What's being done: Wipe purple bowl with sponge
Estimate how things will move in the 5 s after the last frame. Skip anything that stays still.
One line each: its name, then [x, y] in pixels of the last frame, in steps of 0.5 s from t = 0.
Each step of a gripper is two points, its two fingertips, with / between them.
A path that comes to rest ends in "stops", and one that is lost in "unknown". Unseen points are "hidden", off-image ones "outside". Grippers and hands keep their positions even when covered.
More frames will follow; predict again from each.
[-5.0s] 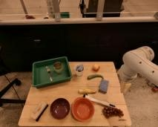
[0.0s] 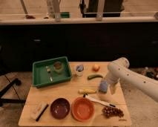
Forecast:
robot's right gripper: [111, 93]/[102, 80] [111, 95]/[101, 82] [111, 95]/[101, 82] [112, 93]/[101, 81] [112, 91]/[99, 82] [110, 90]/[96, 82] [110, 90]/[96, 83] [110, 90]/[97, 83] [106, 89]/[100, 85] [104, 87]/[103, 86] [105, 85]/[104, 84]

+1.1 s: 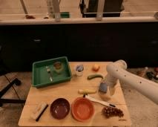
blue sponge: [103, 87] [104, 87] [104, 86] [104, 86] [105, 86] [105, 86] [105, 86] [105, 86] [105, 86] [102, 86] [98, 87]
robot's right gripper: [110, 95]/[101, 82] [112, 92]/[101, 81] [112, 91]/[98, 82] [110, 90]/[96, 82] [110, 90]/[96, 83] [109, 90]/[97, 83] [105, 88]/[101, 86] [104, 86]/[103, 86] [105, 84]/[105, 83] [104, 82]/[103, 82] [102, 81]/[101, 80]

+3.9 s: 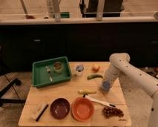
blue sponge: [106, 86] [102, 86] [99, 86] [95, 87] [92, 87] [89, 88] [85, 88] [82, 88] [78, 89] [75, 89] [71, 89]
robot's right gripper: [105, 85]/[104, 84] [105, 83]/[104, 82] [103, 81]/[102, 81] [100, 80]/[99, 80] [96, 81]/[95, 80] [92, 81]/[91, 80] [89, 81]/[88, 81] [85, 82]/[84, 82] [82, 84]/[80, 83] [76, 86]/[75, 85] [71, 88]/[69, 88]

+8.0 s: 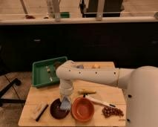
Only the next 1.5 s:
blue sponge: [66, 104] [65, 104] [61, 104] [58, 109]
robot's right gripper: [65, 103]/[64, 103] [65, 103]/[64, 103] [61, 102]/[60, 102] [58, 107]/[57, 107]

